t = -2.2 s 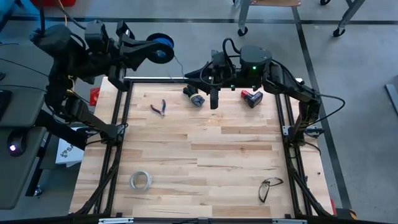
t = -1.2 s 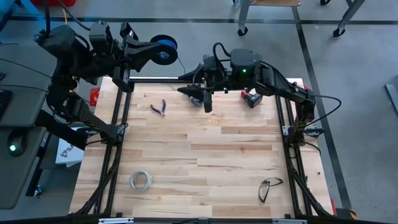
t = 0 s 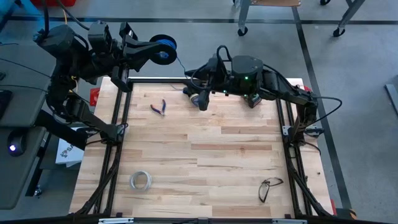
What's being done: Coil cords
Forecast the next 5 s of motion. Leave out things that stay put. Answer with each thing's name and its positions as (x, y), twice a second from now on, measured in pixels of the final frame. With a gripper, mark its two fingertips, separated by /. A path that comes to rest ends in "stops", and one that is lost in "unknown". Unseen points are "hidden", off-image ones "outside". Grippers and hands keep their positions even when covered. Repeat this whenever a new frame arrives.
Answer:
black spool of blue wire: (163, 49) (164, 46) (175, 64) (178, 86) (172, 97) (166, 101) (164, 92) (165, 80) (168, 68) (168, 63) (168, 62)
robot's left gripper: (160, 45)/(160, 45) (159, 40)/(159, 41) (173, 51)/(173, 51) (182, 72)/(182, 72) (176, 88)/(176, 88) (171, 92)/(171, 92) (168, 89)/(168, 89) (169, 77)/(169, 77) (171, 64)/(171, 64) (170, 61)/(170, 61) (169, 58)/(169, 58)
robot's right gripper: (181, 81)/(185, 74) (179, 81)/(179, 81) (160, 88)/(160, 88) (161, 84)/(161, 84) (172, 69)/(172, 69) (179, 64)/(179, 64) (195, 59)/(195, 59) (205, 87)/(207, 81) (189, 86)/(194, 75) (185, 89)/(189, 78) (191, 85)/(194, 74)

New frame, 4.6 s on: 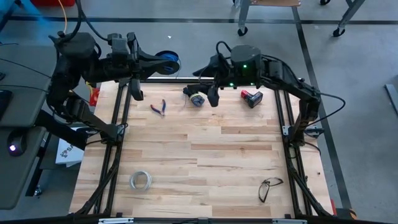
black spool of blue wire: (167, 63) (168, 62) (170, 61) (172, 60) (173, 60) (176, 60) (177, 60) (177, 59) (176, 56) (175, 53) (174, 57)
robot's left gripper: (169, 61)/(169, 61) (168, 58)/(168, 58) (169, 57)/(169, 57) (171, 57)/(171, 57) (173, 57)/(173, 57) (173, 54)/(173, 54) (173, 54)/(173, 54) (177, 55)/(177, 56) (176, 52)/(176, 52) (175, 51)/(175, 51) (173, 48)/(173, 48)
robot's right gripper: (189, 87)/(192, 76) (191, 79)/(195, 69) (191, 81)/(192, 71) (191, 80)/(194, 70) (192, 86)/(193, 76) (194, 87)/(195, 78) (194, 84)/(194, 79) (192, 80)/(193, 76) (192, 79)/(193, 76) (190, 79)/(190, 79) (171, 90)/(171, 90)

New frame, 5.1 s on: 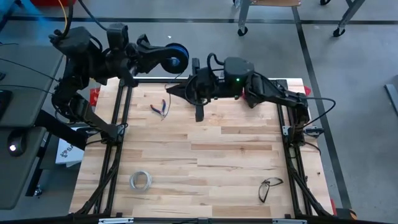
black spool of blue wire: (174, 58) (177, 68) (179, 85) (172, 93) (166, 100) (161, 83) (163, 71) (164, 68) (165, 68) (167, 68) (170, 67)
robot's left gripper: (173, 49)/(173, 49) (173, 53)/(173, 53) (182, 71)/(181, 71) (176, 84)/(176, 84) (171, 94)/(171, 94) (165, 82)/(165, 82) (165, 69)/(165, 69) (165, 67)/(165, 67) (165, 67)/(165, 67) (164, 65)/(164, 65) (167, 64)/(167, 64)
robot's right gripper: (168, 91)/(168, 91) (165, 82)/(165, 82) (164, 74)/(164, 74) (169, 62)/(169, 62) (176, 57)/(176, 57) (202, 69)/(202, 68) (194, 86)/(197, 75) (182, 86)/(185, 76) (181, 87)/(184, 78) (183, 87)/(184, 79) (183, 83)/(185, 79)

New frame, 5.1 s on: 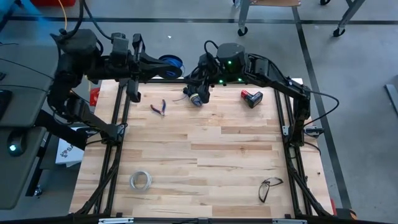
black spool of blue wire: (170, 67) (173, 63) (180, 67) (183, 86) (177, 100) (163, 96) (159, 76) (162, 74) (162, 69) (157, 72) (159, 77)
robot's left gripper: (170, 65)/(170, 65) (173, 58)/(173, 58) (180, 54)/(180, 54) (181, 72)/(181, 72) (182, 93)/(182, 93) (167, 93)/(167, 93) (161, 73)/(161, 73) (165, 71)/(165, 72) (163, 64)/(163, 65) (159, 71)/(159, 71) (158, 80)/(158, 81)
robot's right gripper: (183, 83)/(184, 80) (176, 89)/(176, 89) (166, 93)/(166, 93) (166, 87)/(166, 87) (166, 79)/(166, 79) (168, 73)/(168, 73) (171, 76)/(171, 76) (173, 77)/(173, 77) (172, 86)/(172, 82) (180, 87)/(181, 82) (181, 82)/(180, 77)

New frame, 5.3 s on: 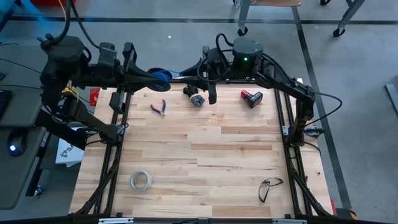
black spool of blue wire: (159, 80) (163, 81) (164, 79) (169, 75) (180, 70) (180, 73) (170, 74) (162, 80) (165, 107) (168, 125) (169, 131)
robot's left gripper: (159, 79)/(159, 79) (164, 81)/(164, 81) (164, 78)/(164, 79) (165, 77)/(165, 77) (180, 66)/(180, 66) (190, 65)/(190, 65) (179, 61)/(179, 61) (164, 73)/(164, 73) (169, 107)/(169, 107) (168, 124)/(168, 124) (171, 129)/(171, 129)
robot's right gripper: (180, 80)/(180, 75) (180, 80)/(180, 75) (180, 81)/(180, 76) (179, 80)/(179, 79) (179, 94)/(179, 94) (177, 91)/(177, 90) (182, 101)/(183, 90) (188, 117)/(189, 108) (206, 111)/(207, 109) (208, 114)/(208, 114) (209, 117)/(209, 117)

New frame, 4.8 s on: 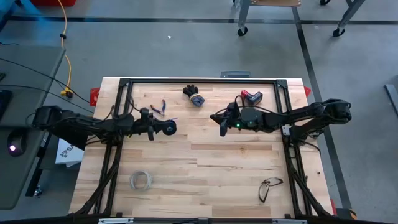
black spool of blue wire: (169, 128) (170, 136) stops
robot's left gripper: (170, 124)/(170, 124) (172, 132)/(172, 132) (172, 134)/(173, 134) (172, 128)/(174, 129) (171, 117)/(172, 119) (171, 107)/(172, 112) (170, 110)/(172, 115) (171, 117)/(173, 123) (170, 129)/(170, 136) (169, 137)/(169, 142) (165, 140)/(165, 146)
robot's right gripper: (209, 117)/(209, 117) (209, 119)/(209, 119) (209, 120)/(209, 120) (209, 119)/(209, 119) (213, 112)/(213, 112) (220, 116)/(220, 116) (227, 121)/(227, 121) (227, 122)/(227, 122) (234, 125)/(234, 125) stops

